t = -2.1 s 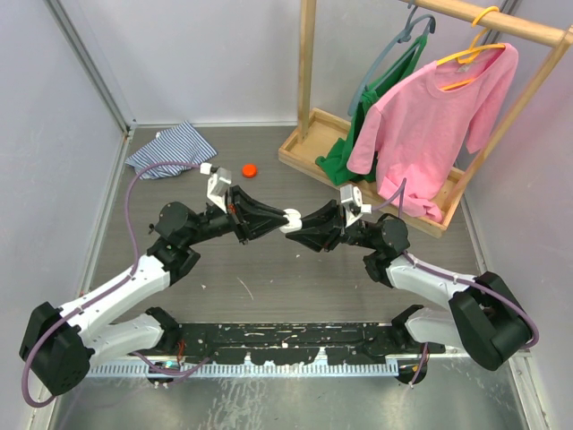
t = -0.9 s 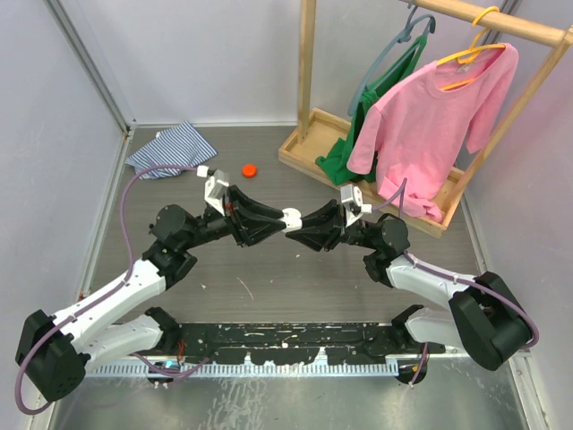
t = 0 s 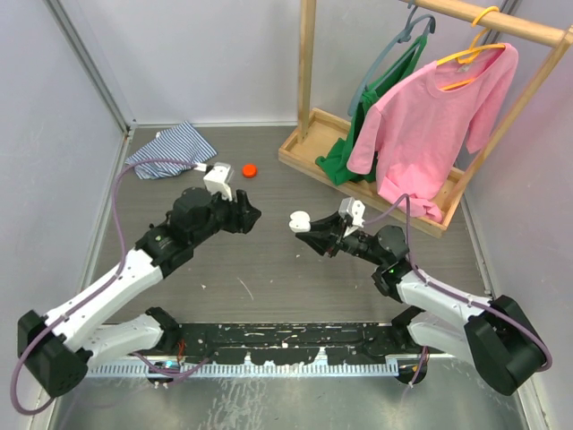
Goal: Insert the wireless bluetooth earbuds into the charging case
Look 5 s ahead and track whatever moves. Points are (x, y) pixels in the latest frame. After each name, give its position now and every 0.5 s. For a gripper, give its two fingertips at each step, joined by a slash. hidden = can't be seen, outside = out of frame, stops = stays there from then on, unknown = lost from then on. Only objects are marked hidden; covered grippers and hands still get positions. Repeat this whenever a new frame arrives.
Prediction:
robot's left gripper: (243, 207)/(260, 211) (233, 198)/(254, 202) (230, 195)/(250, 198) (231, 203)/(251, 206) (226, 209)/(244, 211) (229, 202)/(241, 202) (232, 203)/(240, 203) (234, 204)/(244, 203) (233, 203)/(243, 202) (230, 205)/(239, 203) (232, 205)/(237, 204)

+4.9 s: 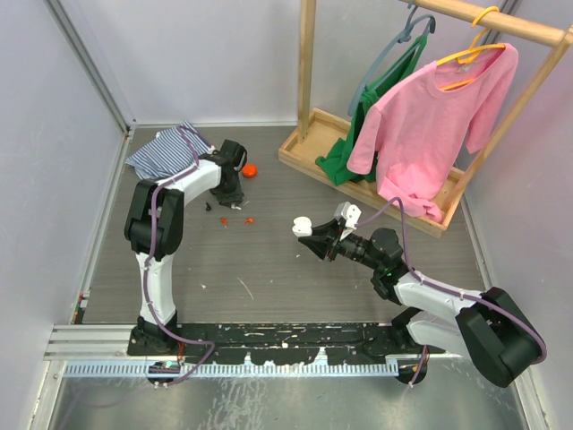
robot's left gripper: (231, 205)/(237, 204) (235, 206)/(238, 205) (238, 204)/(241, 204) (251, 202)/(254, 203) (267, 201)/(270, 204) (289, 213)/(292, 217) (297, 215)/(299, 219) (301, 219)/(303, 222) stops

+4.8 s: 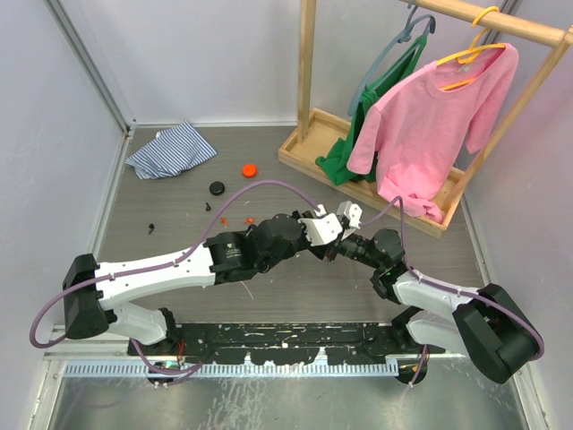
white charging case: hidden hidden hidden hidden (294, 231) (291, 229) (289, 230) (288, 232) (288, 233) (304, 228) (320, 222)
robot's left gripper: (304, 221)/(306, 224) (305, 220)/(308, 227) (302, 217)/(308, 228) (278, 199)/(296, 220) (272, 202)/(289, 215) (280, 218)/(294, 221) (290, 219)/(297, 219) (288, 214)/(293, 214) (244, 208)/(263, 213) (195, 208)/(227, 216) (175, 213)/(210, 220)
robot's right gripper: (296, 238)/(300, 231) (296, 238)/(300, 231) (296, 238)/(300, 231) (295, 240)/(298, 233) (290, 242)/(292, 235) (288, 240)/(289, 233) (287, 238)/(288, 231) (285, 240)/(287, 233) (285, 242)/(287, 236) (299, 239)/(304, 237) (319, 231)/(325, 232)

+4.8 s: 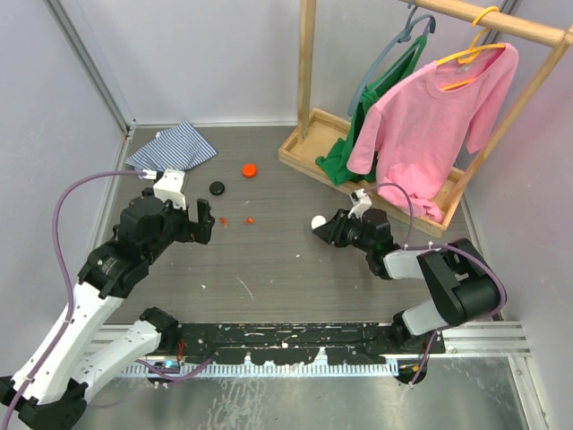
white charging case: (319, 223) (323, 221) (328, 218) (327, 214) stops
robot's left gripper: (179, 210)/(213, 217) (172, 213)/(207, 219) (172, 214)/(207, 219) (171, 214)/(207, 220) (171, 215)/(206, 218) (178, 205)/(211, 203) (202, 182)/(230, 186) (210, 177)/(233, 189) (212, 182)/(227, 190) (215, 186)/(226, 191) (216, 190)/(229, 191)
robot's right gripper: (315, 231)/(320, 231) (323, 232)/(328, 234) (325, 227)/(335, 233) (333, 229)/(354, 238) (348, 225)/(371, 230) (343, 228)/(367, 227) (340, 232)/(362, 228) (338, 233)/(360, 229) (338, 233)/(360, 229) (337, 234)/(360, 229) (333, 236)/(355, 229)

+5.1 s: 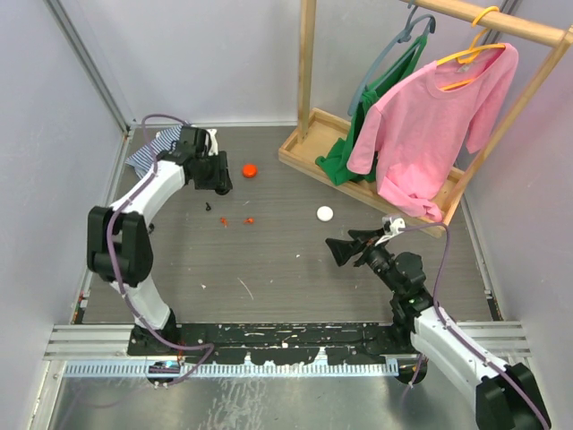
black charging case: (223, 188) (246, 201) (254, 206) (264, 209) (269, 210) (271, 211) (273, 212) (273, 213) (275, 214) (284, 211) (295, 211)
robot's left gripper: (217, 188)/(231, 187) (239, 199)/(252, 197) (247, 205)/(259, 201) (258, 209)/(270, 205) (263, 211)/(275, 207) (265, 209)/(277, 205) (267, 211)/(279, 208) (268, 214)/(280, 211) (268, 214)/(280, 211) (260, 211)/(284, 213) (259, 209)/(283, 223)
robot's right gripper: (327, 240)/(348, 232) (307, 244)/(327, 231) (293, 233)/(314, 218) (277, 225)/(297, 210) (270, 221)/(287, 208) (267, 219)/(283, 206) (266, 218)/(281, 206) (267, 217)/(282, 205) (269, 216)/(276, 210) (279, 217)/(285, 212) (294, 212)/(298, 207)

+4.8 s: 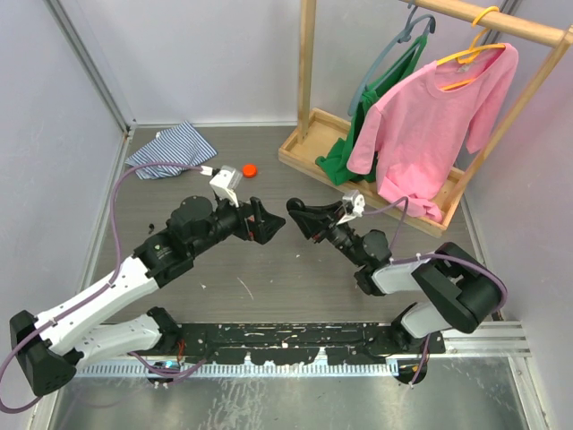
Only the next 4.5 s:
black charging case: (295, 206) (293, 222) (292, 232) (292, 234) (292, 233) (291, 233) (290, 233) (289, 233) (286, 237) (284, 244)
robot's left gripper: (258, 208)/(284, 218) (264, 212)/(285, 231) (277, 217)/(291, 233) (278, 219)/(291, 236) (278, 218)/(289, 232) (272, 213)/(285, 227) (267, 213)/(283, 228) (248, 214)/(267, 227) (244, 220)/(264, 233) (269, 232)/(279, 244)
robot's right gripper: (291, 211)/(295, 206) (292, 226)/(294, 220) (289, 239)/(290, 232) (289, 240)/(290, 234) (289, 241)/(290, 234) (289, 243)/(289, 236) (289, 243)/(289, 236) (288, 243)/(288, 235) (285, 248)/(286, 241) (283, 255)/(283, 247)

